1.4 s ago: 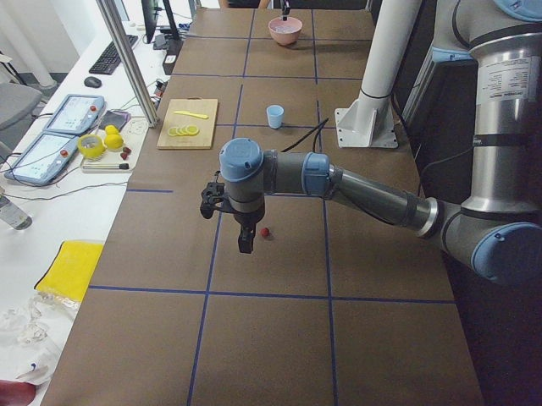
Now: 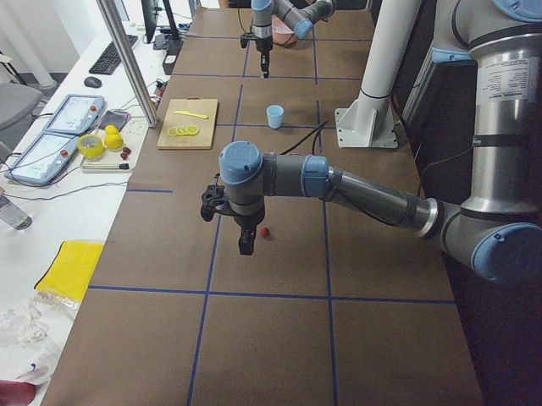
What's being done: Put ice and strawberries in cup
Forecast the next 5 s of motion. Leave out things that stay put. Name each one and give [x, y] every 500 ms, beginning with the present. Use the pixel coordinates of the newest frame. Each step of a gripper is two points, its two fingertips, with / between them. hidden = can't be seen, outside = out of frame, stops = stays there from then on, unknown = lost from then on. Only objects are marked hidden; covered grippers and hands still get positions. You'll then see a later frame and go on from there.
robot's left gripper: [250, 251]/[256, 221] [249, 250]/[255, 221] [249, 250]/[255, 221] [250, 250]/[256, 221] [249, 250]/[255, 221] [249, 249]/[254, 220] [258, 229]/[259, 204] [267, 220]/[265, 198] [271, 226]/[268, 205] [267, 237]/[265, 216] [264, 237]/[263, 218]
robot's right gripper: [272, 82]/[272, 80] [274, 102]/[275, 100] [281, 111]/[281, 108] [282, 112]/[283, 110] [281, 114]/[283, 107] [278, 106]/[281, 95] [276, 78]/[278, 69] [274, 65]/[274, 55] [275, 59]/[274, 49] stops

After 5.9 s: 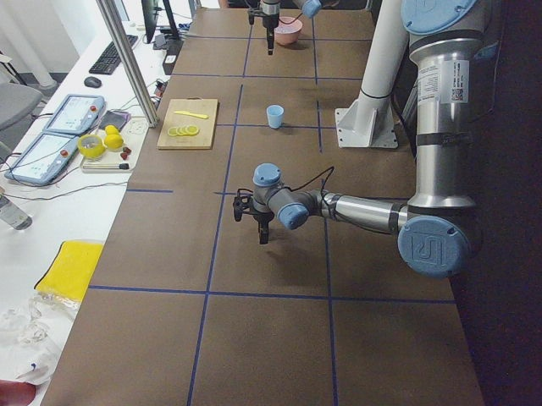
robot's left gripper: [263, 243]/[262, 223] [263, 241]/[262, 224] [264, 239]/[264, 224] [266, 238]/[265, 225] [270, 236]/[270, 226] [271, 235]/[270, 227] [270, 235]/[270, 225] [268, 236]/[268, 227] stops

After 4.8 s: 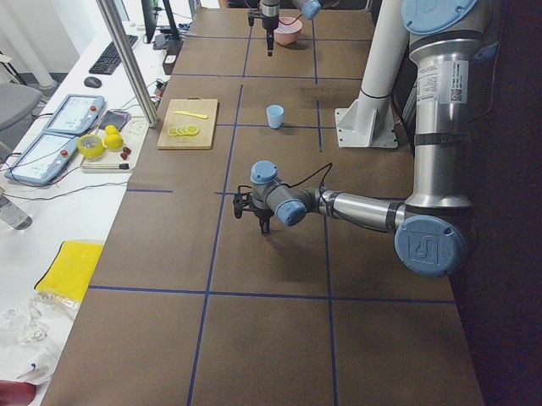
robot's left gripper: [265, 234]/[265, 225] [264, 234]/[264, 226] [261, 234]/[261, 227] [260, 213]/[259, 207] [257, 167]/[256, 161] [271, 135]/[270, 130] [274, 119]/[272, 114] [274, 108]/[273, 104] stops
robot's right gripper: [275, 60]/[275, 50] [275, 60]/[275, 50] [275, 60]/[275, 50] [275, 59]/[275, 49] [273, 53]/[273, 43] [271, 42]/[270, 32] stops

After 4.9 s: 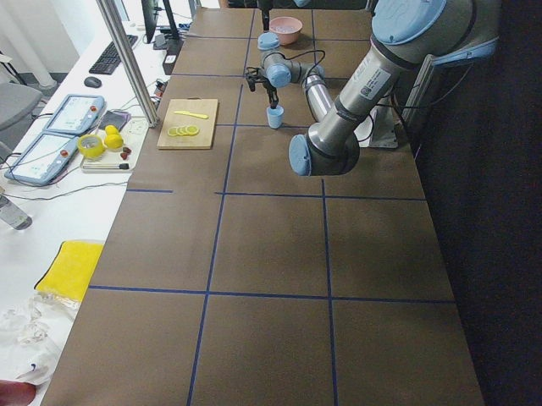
robot's left gripper: [274, 108]/[272, 104] [275, 110]/[272, 102] [276, 112]/[272, 98] [261, 129]/[261, 115] [240, 154]/[244, 138] [234, 195]/[240, 174] [246, 241]/[250, 215] [250, 281]/[251, 251] [256, 299]/[258, 268] [249, 298]/[253, 267] [242, 301]/[246, 269]
robot's right gripper: [271, 40]/[270, 30] [271, 40]/[270, 29] [270, 38]/[269, 28] [266, 31]/[265, 21] [258, 16]/[256, 9] [258, 6]/outside [261, 5]/outside [267, 8]/[266, 2] [270, 10]/[269, 4] stops

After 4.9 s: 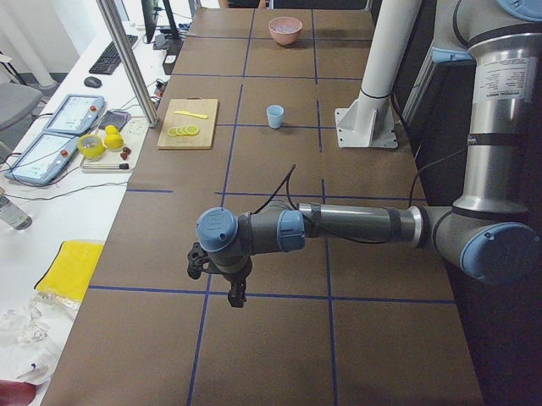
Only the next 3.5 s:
robot's left gripper: [243, 300]/[248, 268] [236, 308]/[240, 275] [237, 323]/[239, 290] [235, 319]/[236, 286] [233, 313]/[233, 281] stops

